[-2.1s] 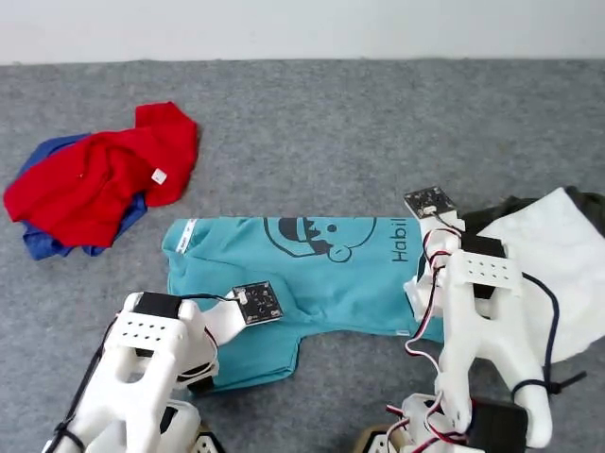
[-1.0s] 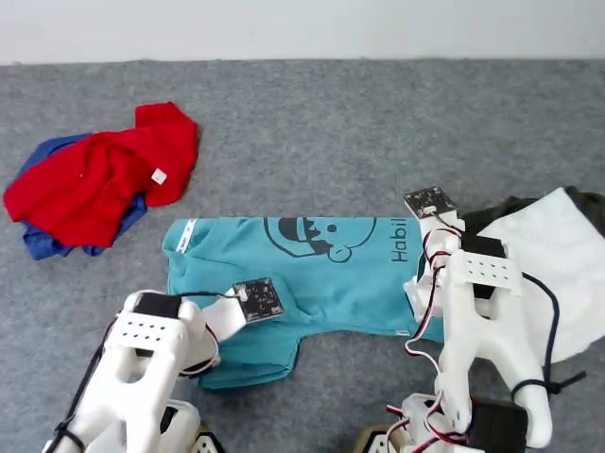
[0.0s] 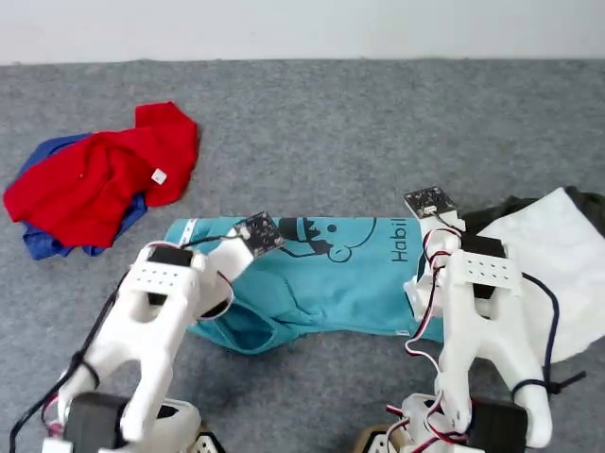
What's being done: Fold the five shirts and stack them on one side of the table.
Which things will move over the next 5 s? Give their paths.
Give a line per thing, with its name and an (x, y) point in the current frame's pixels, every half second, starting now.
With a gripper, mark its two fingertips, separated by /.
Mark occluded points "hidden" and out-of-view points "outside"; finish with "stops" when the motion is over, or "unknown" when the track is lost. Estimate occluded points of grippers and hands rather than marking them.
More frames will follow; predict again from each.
left gripper: (201, 309)/(206, 312) (199, 288)/(203, 292) (200, 288)/(205, 292) (203, 279)/(208, 283) (202, 275)/(210, 280) (201, 270)/(212, 277) (199, 268)/(216, 278) (202, 286)/(222, 299) (216, 310)/(233, 322) (235, 289)/(247, 298) (248, 267)/(261, 275)

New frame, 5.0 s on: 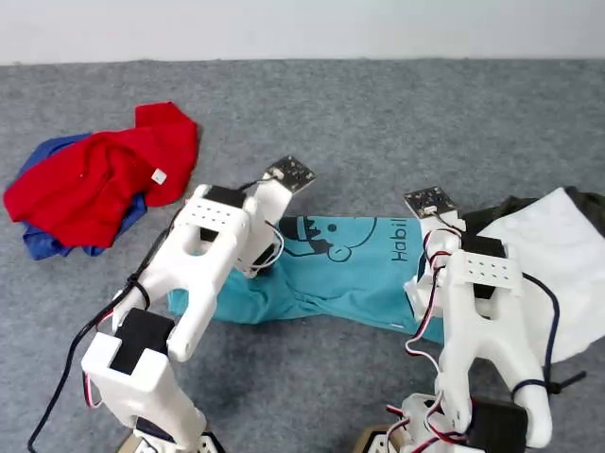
teal printed shirt: (315, 270) (315, 270) (315, 270) (315, 270) (315, 270) (315, 270) (316, 271) (318, 270) (293, 270) (264, 269) (251, 268)
left gripper: (248, 267)/(261, 275) (238, 261)/(252, 269) (220, 270)/(234, 279) (193, 287)/(207, 294) (186, 273)/(200, 280) (189, 270)/(204, 277) (194, 271)/(209, 278) (194, 272)/(209, 280) (151, 266)/(168, 270) (121, 271)/(139, 272) (99, 275)/(117, 274)
right gripper: (430, 304)/(448, 300) (430, 304)/(448, 300) (430, 304)/(448, 300) (431, 304)/(449, 300) (435, 302)/(455, 298) (436, 301)/(458, 297) (440, 297)/(454, 293) (454, 280)/(461, 278) (388, 269)/(394, 266) (285, 271)/(290, 267) (228, 270)/(232, 265)

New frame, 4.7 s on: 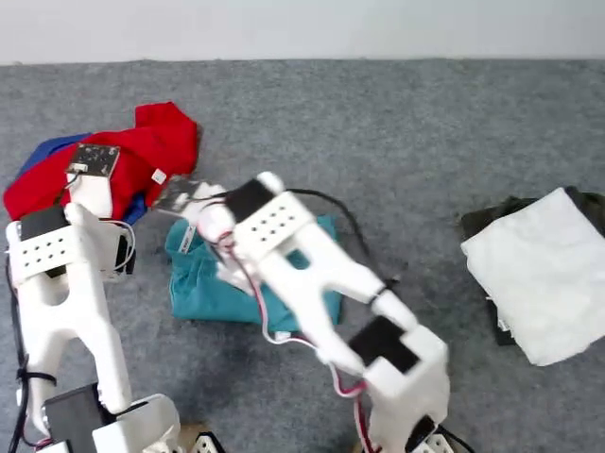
teal printed shirt: (253, 269) (249, 268) (244, 267) (239, 266) (238, 268) (237, 270) (235, 267) stops
left gripper: (112, 275)/(130, 275) (91, 276)/(108, 274) (70, 277)/(87, 274) (49, 278)/(66, 274) (49, 278)/(66, 274) (49, 278)/(66, 274) (51, 278)/(69, 273) (81, 273)/(99, 271) (170, 272)/(187, 277) (185, 307)/(199, 315) (184, 317)/(198, 326)
right gripper: (242, 274)/(247, 269) (218, 267)/(223, 263) (194, 261)/(199, 256) (170, 255)/(175, 250) (192, 254)/(196, 249) (213, 252)/(218, 248) (206, 242)/(215, 234) (214, 237)/(226, 229) (267, 215)/(280, 208) (289, 214)/(302, 207) (292, 229)/(305, 222)

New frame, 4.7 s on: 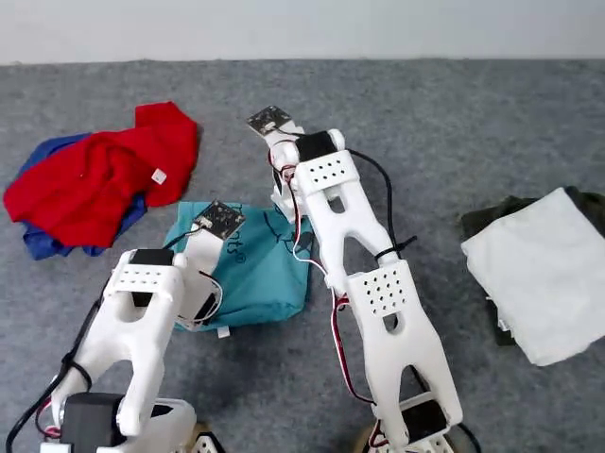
teal printed shirt: (237, 264) (238, 265) (239, 266) (240, 267) (241, 270) (241, 273) (241, 275) (242, 276) (239, 276) (247, 270) (342, 239)
left gripper: (183, 318)/(198, 327) (184, 317)/(198, 325) (185, 316)/(199, 324) (186, 316)/(200, 323) (187, 321)/(201, 329) (184, 308)/(199, 316) (164, 278)/(180, 283) (126, 264)/(144, 264) stops
right gripper: (293, 211)/(306, 205) (292, 240)/(305, 233) (291, 269)/(304, 261) (291, 294)/(303, 285) (295, 301)/(307, 292) (295, 296)/(308, 286) (290, 284)/(306, 273) (281, 288)/(302, 273) (279, 281)/(286, 276) (293, 260)/(299, 256) (392, 213)/(398, 211)

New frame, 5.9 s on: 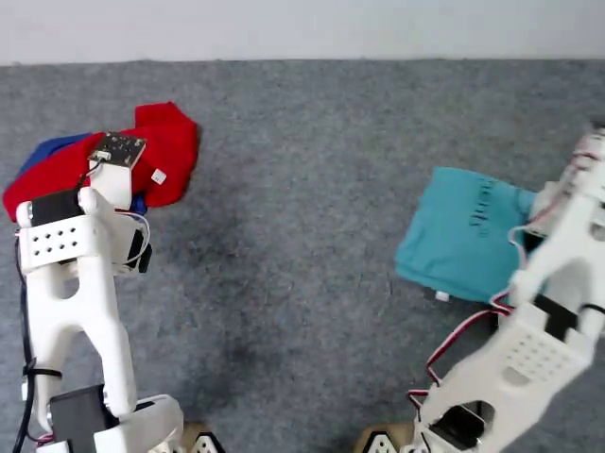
teal printed shirt: (476, 239) (519, 260) (536, 274) stops
red shirt: (107, 176) (107, 176) (107, 176) (107, 176) (107, 176) (107, 176) (111, 175) (119, 173) (135, 178) (163, 191) (204, 203)
left gripper: (127, 272)/(145, 272) (127, 272)/(145, 272) (134, 271)/(152, 272) (154, 268)/(172, 271) (115, 258)/(133, 258) (50, 217)/(68, 209) (53, 195)/(63, 191) (90, 167)/(95, 166) (176, 162)/(182, 163) (281, 191)/(288, 196) (316, 240)/(328, 253)
right gripper: (539, 226)/(544, 227) outside outside outside (550, 239)/(566, 247) (522, 234)/(538, 241) (520, 233)/(536, 241) (515, 240)/(531, 248) (511, 245)/(527, 253) (525, 250)/(540, 259) (566, 267)/(578, 277)

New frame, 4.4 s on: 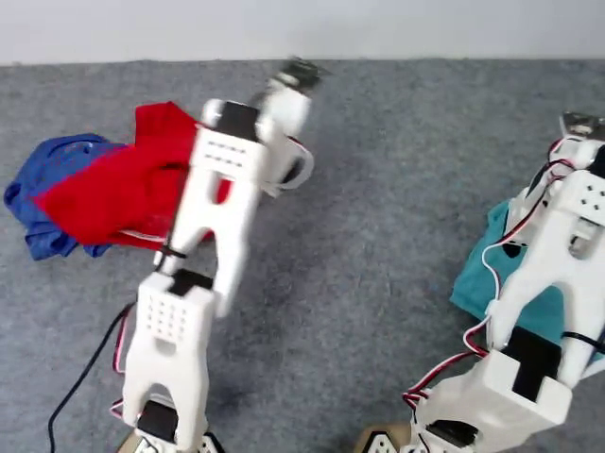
red shirt: (149, 187) (204, 203) (205, 204) (205, 204) (205, 204) (205, 204) (219, 210) (272, 238) (380, 314) (380, 314) (374, 315)
left gripper: (264, 174)/(269, 176) (324, 242)/(336, 254) (282, 234)/(299, 249) (306, 265)/(318, 276) (333, 243)/(344, 254) (331, 256)/(338, 262) (319, 240)/(324, 245) (319, 193)/(325, 200) (240, 219)/(255, 237) (314, 281)/(325, 299) (314, 294)/(323, 307)
right gripper: (511, 245)/(527, 253) (565, 266)/(577, 276) (569, 270)/(581, 280) (563, 265)/(575, 276) (562, 265)/(574, 276) (562, 265)/(574, 276) (562, 265)/(574, 276) (562, 265)/(574, 276) (562, 265)/(574, 276) outside outside

